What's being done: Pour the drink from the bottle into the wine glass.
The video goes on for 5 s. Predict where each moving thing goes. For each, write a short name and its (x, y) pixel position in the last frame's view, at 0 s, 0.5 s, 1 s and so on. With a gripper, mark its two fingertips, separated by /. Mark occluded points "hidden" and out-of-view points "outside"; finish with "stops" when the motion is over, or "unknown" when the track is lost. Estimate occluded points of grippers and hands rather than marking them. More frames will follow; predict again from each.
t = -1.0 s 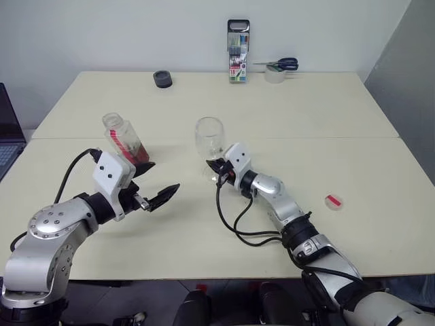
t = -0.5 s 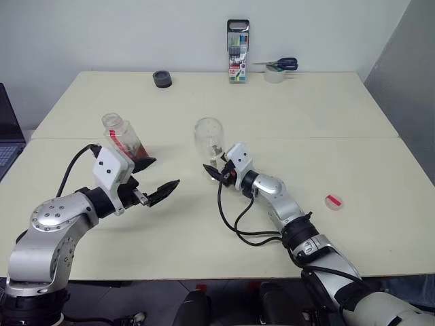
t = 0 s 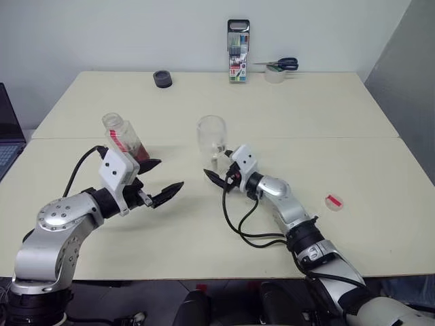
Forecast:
clear plastic bottle with red stripe: (126, 141) (128, 141) (130, 140) (131, 140) (131, 140) (139, 131) (159, 109) (177, 94) (182, 96) stops
left gripper: (162, 160)/(184, 182) (150, 159)/(174, 176) (134, 160)/(160, 171) (126, 154)/(152, 163) (125, 144)/(152, 151) (133, 128)/(157, 136) (151, 102)/(172, 115) (175, 82)/(187, 104) (184, 84)/(184, 110) stops
right gripper: (203, 169)/(224, 152) (214, 184)/(230, 162) (222, 200)/(236, 172) (226, 208)/(239, 177) (223, 205)/(237, 173) (225, 196)/(240, 166) (233, 178)/(251, 151) (238, 159)/(261, 135) (239, 153)/(262, 130) (239, 153)/(262, 130) (235, 160)/(256, 135)

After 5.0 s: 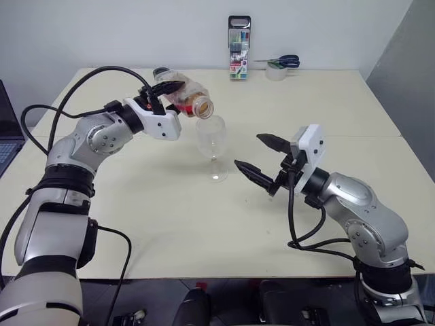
clear plastic bottle with red stripe: (183, 93) (183, 91) (181, 88) (182, 86) (181, 84) (180, 81) (180, 80) (179, 81) (180, 84) (151, 97) (131, 135)
left gripper: (185, 82)/(181, 109) (185, 79)/(180, 105) (183, 77)/(178, 103) (184, 73)/(179, 100) (182, 71)/(177, 98) (182, 67)/(177, 95) (182, 67)/(177, 95) (180, 69)/(175, 96) (183, 70)/(180, 98) (141, 94)/(161, 105) (117, 133)/(143, 136)
right gripper: (235, 160)/(256, 135) (237, 162)/(258, 138) (237, 165)/(258, 140) (236, 167)/(257, 142) (236, 167)/(257, 142) (233, 171)/(254, 146) (233, 173)/(254, 147) (233, 173)/(254, 148) (232, 173)/(254, 148) (230, 177)/(249, 149) (225, 184)/(241, 153)

